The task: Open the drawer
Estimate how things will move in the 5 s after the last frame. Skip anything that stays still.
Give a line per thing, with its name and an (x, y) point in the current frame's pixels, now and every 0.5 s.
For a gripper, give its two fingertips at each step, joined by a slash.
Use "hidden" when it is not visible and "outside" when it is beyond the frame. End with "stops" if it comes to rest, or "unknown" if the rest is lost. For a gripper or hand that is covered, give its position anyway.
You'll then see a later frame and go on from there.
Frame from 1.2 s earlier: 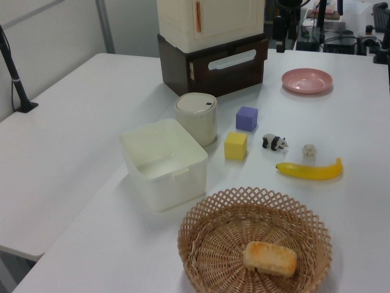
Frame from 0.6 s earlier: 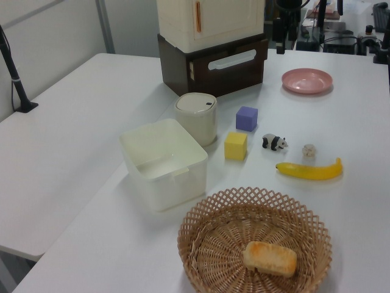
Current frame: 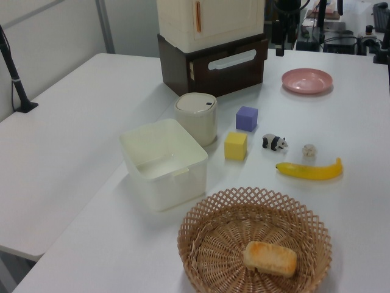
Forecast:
black robot gripper: (280, 56)/(288, 49) (279, 57)/(288, 49) (278, 58)/(287, 49) (279, 59)/(286, 49) (279, 60)/(286, 49) (275, 61)/(280, 50) (265, 67)/(267, 53) (259, 67)/(258, 53) (251, 68)/(249, 53) (246, 69)/(242, 53) (243, 71)/(238, 53)

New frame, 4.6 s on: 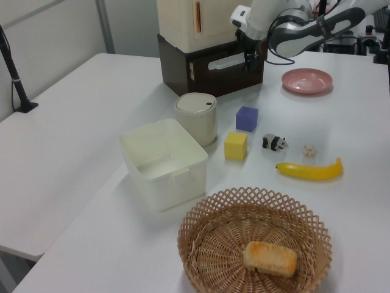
brown drawer with white handle: (228, 59) (228, 59) (228, 59) (228, 59) (228, 59) (228, 59) (230, 61) (234, 64) stops
black robot gripper: (245, 70)/(241, 53) (243, 71)/(237, 53) (239, 71)/(234, 53) (238, 69)/(233, 57) (236, 67)/(233, 60) (236, 66)/(233, 61) (239, 69)/(236, 64) (244, 74)/(241, 69) (246, 79)/(240, 67) (250, 83)/(240, 62) (259, 72)/(254, 54)

